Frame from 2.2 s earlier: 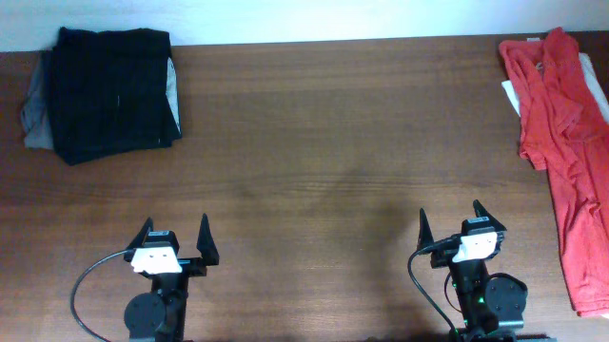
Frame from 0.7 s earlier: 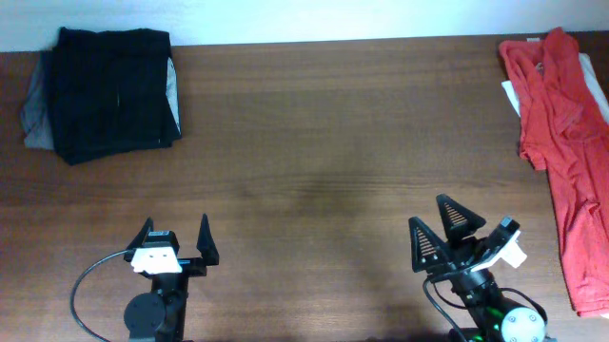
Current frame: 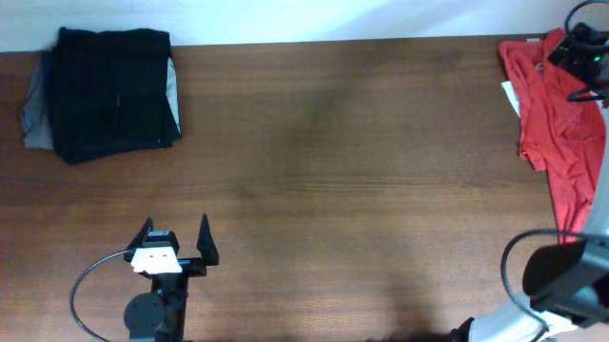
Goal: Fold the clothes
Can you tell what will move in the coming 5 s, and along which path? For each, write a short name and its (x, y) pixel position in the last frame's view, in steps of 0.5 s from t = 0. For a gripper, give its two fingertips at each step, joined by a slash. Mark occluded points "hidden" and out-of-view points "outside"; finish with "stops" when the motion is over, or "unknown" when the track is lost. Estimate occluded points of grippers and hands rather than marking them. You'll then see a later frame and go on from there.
red soccer T-shirt: (571, 157) (571, 157) (571, 157) (571, 157) (550, 155) (434, 154) (296, 181) stops
robot's right gripper: (568, 47)/outside (561, 107)/(597, 124) (554, 122)/(576, 131) (558, 124)/(569, 129) (587, 88)/(588, 88) (291, 36)/(291, 36) (246, 129)/(293, 102) (344, 153)/(402, 150) (340, 268)/(376, 269) (338, 269)/(368, 272) (347, 264)/(367, 268)

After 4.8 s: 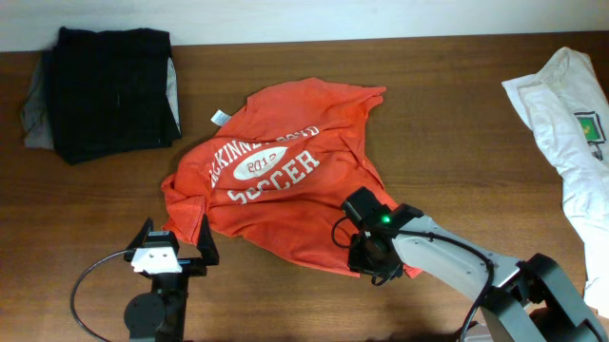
red soccer T-shirt: (296, 181) (296, 181) (299, 180) (303, 179) (305, 179) (305, 179) (306, 179) (306, 180) (306, 180) (319, 188) (332, 196)
robot's left gripper: (151, 220)/(202, 216) (151, 220)/(202, 216) (151, 220)/(202, 216) (188, 212)/(236, 226) (194, 190)/(240, 202) (213, 234)/(259, 224) (229, 240)/(260, 235) (233, 235)/(253, 233) (244, 234)/(256, 232) (244, 231)/(244, 231) outside
robot's right gripper: (357, 266)/(374, 269) (347, 265)/(355, 266) (401, 264)/(402, 264) (465, 256)/(466, 256) (442, 241)/(443, 241) (439, 236)/(439, 236) (439, 236)/(439, 236) (439, 236)/(439, 236) (439, 237)/(440, 237) (436, 231)/(436, 232) (540, 157)/(541, 157)

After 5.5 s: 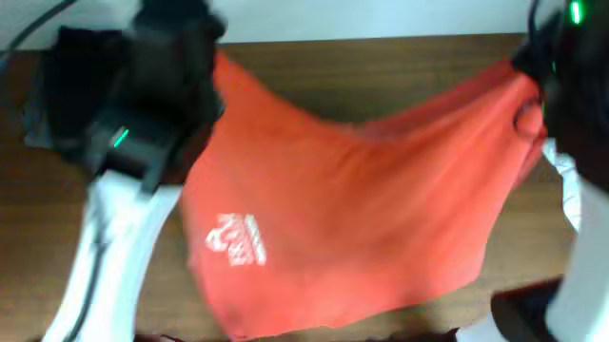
red soccer T-shirt: (344, 204) (344, 173) (344, 166) (344, 166) (344, 166) (344, 166) (344, 166) (344, 167) (341, 169) stops
robot's left gripper: (125, 6)/(125, 6) (157, 47)/(206, 40) (147, 133)/(208, 127) (222, 262)/(271, 261) (243, 271)/(282, 264) (262, 270)/(277, 267) (284, 278)/(307, 274) (275, 286)/(275, 286) (241, 284)/(241, 284) (214, 279)/(214, 279) (215, 277)/(215, 277)
robot's right gripper: (567, 37)/(568, 38) (470, 49)/(517, 68) (475, 66)/(528, 88) (461, 150)/(514, 170) (463, 149)/(516, 168) (463, 148)/(516, 168) (465, 146)/(518, 166) (465, 146)/(519, 165) (491, 165)/(540, 193) (478, 211)/(511, 246) (485, 216)/(504, 241)

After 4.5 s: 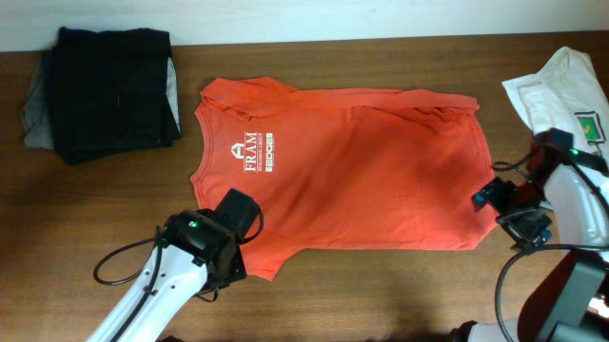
red soccer T-shirt: (338, 171) (338, 171) (339, 173) (343, 173) (345, 152) (340, 150) stops
robot's left gripper: (214, 279)/(214, 279) (215, 277)/(215, 277) (215, 276)/(215, 276) (209, 254)/(209, 254) (200, 167)/(200, 167) (195, 154)/(199, 151) (188, 101)/(232, 90) (226, 124)/(251, 120) (235, 115)/(235, 115) (230, 121)/(239, 120) (234, 125)/(234, 125)
robot's right gripper: (478, 211)/(511, 246) (485, 216)/(504, 241) (484, 228)/(487, 233) (507, 224)/(507, 225) (489, 154)/(489, 154) (483, 132)/(485, 134) (470, 87)/(510, 110) (443, 99)/(484, 117) (446, 103)/(488, 120) stops

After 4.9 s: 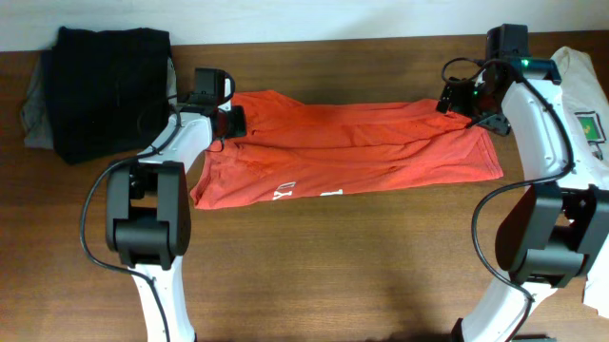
red soccer T-shirt: (338, 150) (338, 150) (338, 150) (338, 150) (339, 152) (338, 160) (337, 162) (337, 162) (314, 163) (314, 163) (321, 163)
robot's left gripper: (229, 125)/(240, 124) (230, 114)/(230, 114) (220, 120)/(220, 120) (219, 122)/(219, 122) (210, 110)/(210, 110) (200, 170)/(200, 170) (198, 168)/(226, 159) (238, 167)/(238, 167) (146, 191)/(146, 191) (119, 184)/(156, 152) (120, 188)/(157, 156)
robot's right gripper: (443, 107)/(485, 123) (454, 95)/(497, 109) (470, 102)/(513, 109) (465, 109)/(476, 111) (490, 100)/(490, 100) (507, 129)/(507, 129) (484, 122)/(526, 142) (445, 156)/(453, 159) (428, 160)/(444, 165) (485, 135)/(524, 152) (452, 150)/(474, 159)

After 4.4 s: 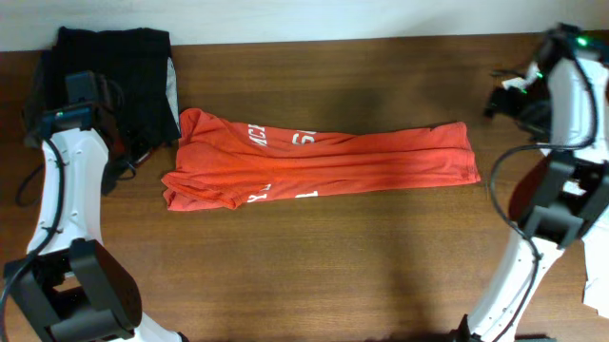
red soccer T-shirt: (312, 162) (320, 163) (327, 163) (327, 164) (300, 164) (294, 164) (294, 164) (294, 164) (294, 164) (290, 164) (285, 164)
robot's left gripper: (117, 182)/(154, 150) (120, 187)/(157, 155) (120, 189)/(158, 157) (129, 192)/(165, 161) (144, 188)/(181, 159) (146, 186)/(184, 157) (146, 187)/(184, 158) (146, 185)/(184, 156) (146, 184)/(184, 155) (146, 184)/(184, 155) (152, 170)/(190, 145)
robot's right gripper: (487, 124)/(528, 141) (455, 146)/(486, 159) (449, 163)/(450, 163) (459, 141)/(459, 141) (350, 143)/(350, 143) (324, 151)/(354, 152) (331, 180)/(352, 180) (330, 170)/(332, 170) (318, 156)/(342, 155) (315, 167)/(319, 167) (340, 113)/(385, 116)

